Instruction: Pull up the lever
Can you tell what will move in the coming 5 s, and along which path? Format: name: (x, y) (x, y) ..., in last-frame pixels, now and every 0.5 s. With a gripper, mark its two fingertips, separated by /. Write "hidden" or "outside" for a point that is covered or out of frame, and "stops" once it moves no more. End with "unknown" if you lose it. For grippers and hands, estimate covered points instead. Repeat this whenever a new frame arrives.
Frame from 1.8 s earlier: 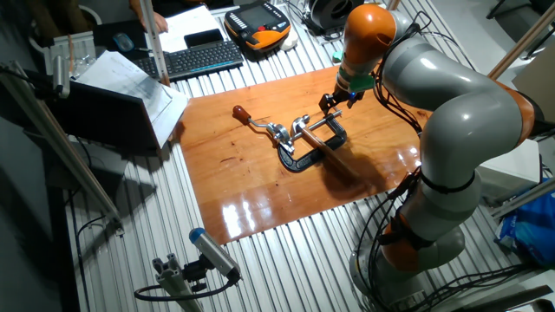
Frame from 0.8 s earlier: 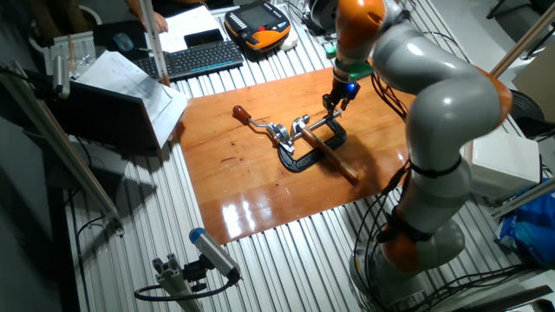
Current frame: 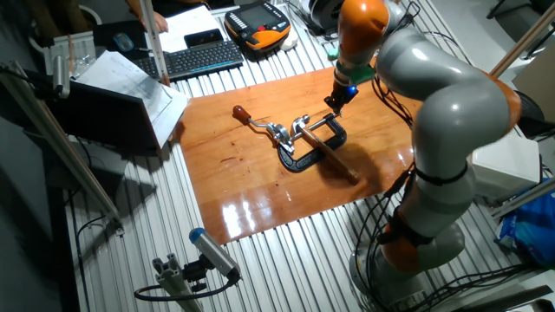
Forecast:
gripper: (334, 113)/(334, 113) (334, 113)/(334, 113) (322, 102)/(322, 102) (303, 103)/(303, 103) (289, 109)/(289, 109) (279, 111)/(279, 111) (277, 110)/(277, 110) (277, 109)/(277, 109) (277, 109)/(277, 109) (277, 109)/(277, 109) (267, 105)/(267, 104)

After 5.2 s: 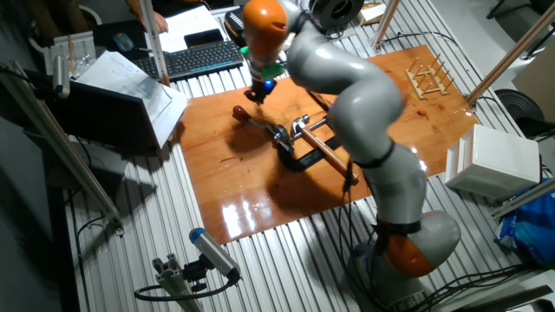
gripper: (258, 104)/(260, 103) (247, 110)/(253, 107) (241, 114)/(251, 109) (237, 116)/(248, 111) (236, 118)/(246, 113) (238, 118)/(245, 114) (238, 115)/(245, 112) (239, 113)/(246, 109) (240, 112)/(247, 108) stops

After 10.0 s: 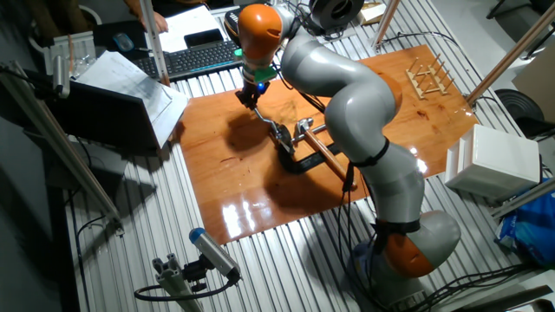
gripper: (245, 105)/(253, 102) (247, 107)/(255, 104) (251, 106)/(258, 103) stops

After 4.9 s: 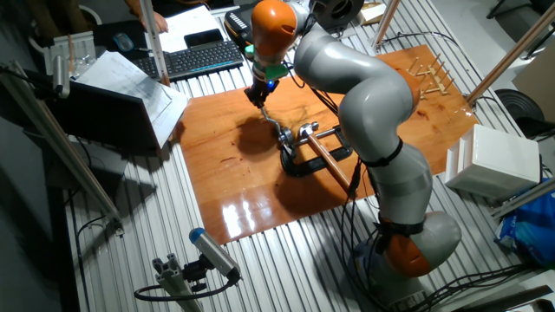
gripper: (254, 103)/(261, 100) (252, 99)/(259, 96) (249, 93)/(256, 90) (249, 93)/(257, 90) (253, 94)/(260, 91) (256, 94)/(264, 91) (259, 94)/(264, 92) (260, 94)/(262, 93) (258, 94)/(265, 92) (257, 94)/(266, 92) (253, 94)/(270, 90)

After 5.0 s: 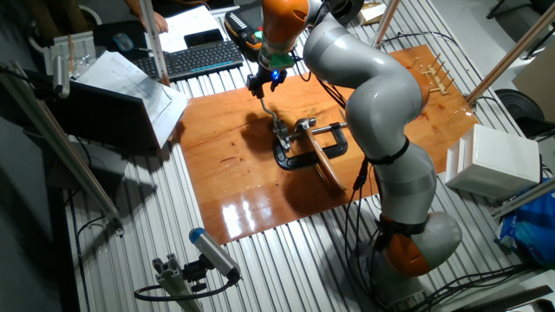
gripper: (253, 94)/(270, 90) (253, 94)/(270, 90) (253, 94)/(270, 90) (256, 94)/(267, 91) (253, 93)/(270, 90) (249, 87)/(266, 85) (248, 86)/(264, 83) stops

